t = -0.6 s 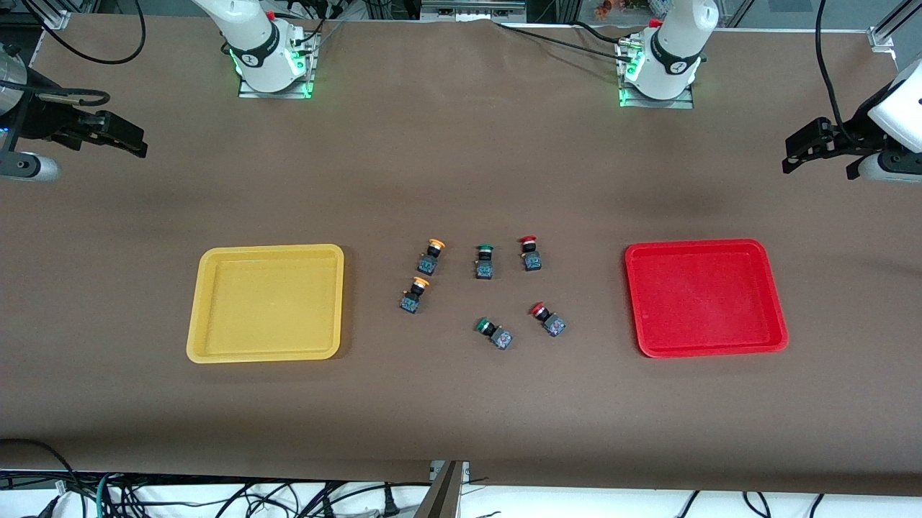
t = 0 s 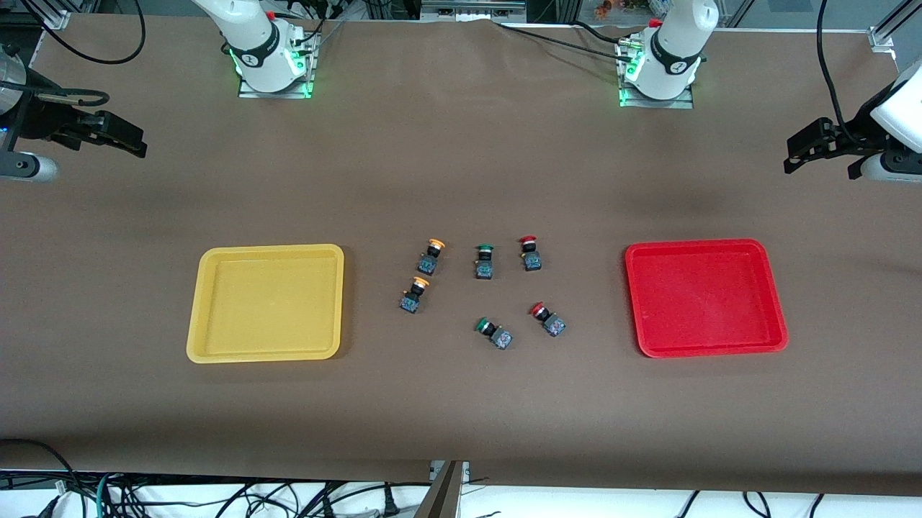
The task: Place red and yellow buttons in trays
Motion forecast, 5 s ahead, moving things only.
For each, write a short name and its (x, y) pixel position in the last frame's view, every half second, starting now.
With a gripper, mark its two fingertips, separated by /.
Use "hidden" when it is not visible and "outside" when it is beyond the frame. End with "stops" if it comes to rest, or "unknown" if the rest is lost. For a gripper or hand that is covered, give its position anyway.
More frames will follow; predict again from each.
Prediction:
yellow push button: (413, 295) (413, 295) (413, 295) (413, 295) (413, 295) (413, 295) (411, 296) (385, 296) (272, 292) (239, 289) (241, 289)
red push button: (549, 319) (549, 319) (549, 319) (549, 319) (549, 319) (549, 319) (547, 319) (547, 323) (577, 337) (661, 318) hidden
robot's left gripper: (787, 168)/(846, 173) (788, 168)/(847, 173) (788, 169)/(848, 173) (770, 171)/(827, 178) (672, 224)/(720, 231) (560, 279)/(600, 270) (533, 326)/(564, 306) (533, 320)/(555, 307) (568, 336)/(581, 327) (648, 312)/(664, 306) (657, 287)/(673, 284)
robot's right gripper: (83, 146)/(142, 152) (103, 169)/(159, 176) (142, 213)/(193, 218) (252, 257)/(294, 271) (367, 278)/(400, 296) (386, 282)/(419, 298) (392, 294)/(422, 307) (380, 304)/(395, 310) (257, 302)/(275, 303) (231, 298)/(247, 298) (240, 294)/(277, 297)

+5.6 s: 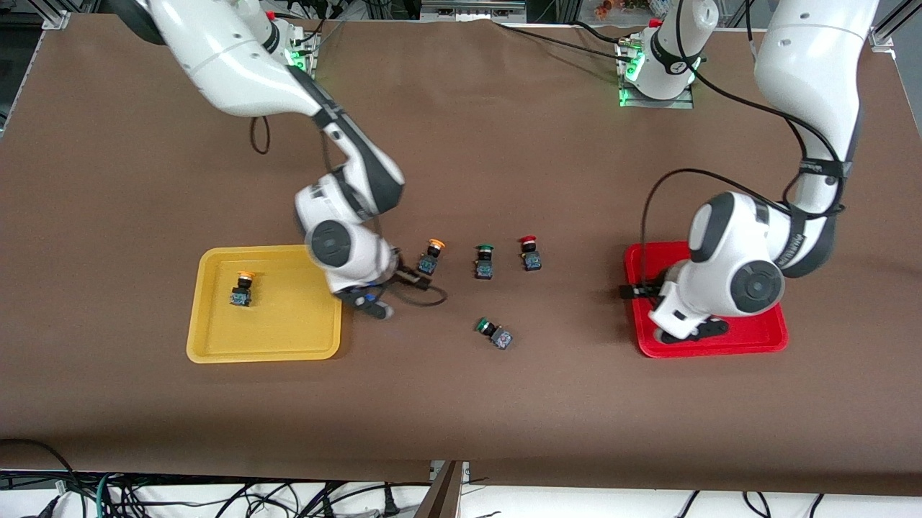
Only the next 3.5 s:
yellow push button: (431, 258) (428, 259) (405, 265) (359, 273) (313, 280) (295, 283) stops
red push button: (530, 253) (530, 253) (531, 254) (593, 269) (655, 285) (692, 302) (697, 311) (694, 311)
robot's left gripper: (627, 289)/(667, 282) (538, 248)/(576, 241) (518, 255)/(548, 247) (533, 263)/(548, 258) (634, 283)/(651, 279) (702, 303)/(717, 302) (688, 309)/(714, 307) (756, 305)/(804, 303)
robot's right gripper: (387, 267)/(420, 282) (417, 254)/(446, 267) (391, 275)/(405, 281) (283, 289)/(299, 292) (273, 290)/(298, 294) (176, 263)/(221, 267) (96, 196)/(150, 202) (49, 146)/(110, 153)

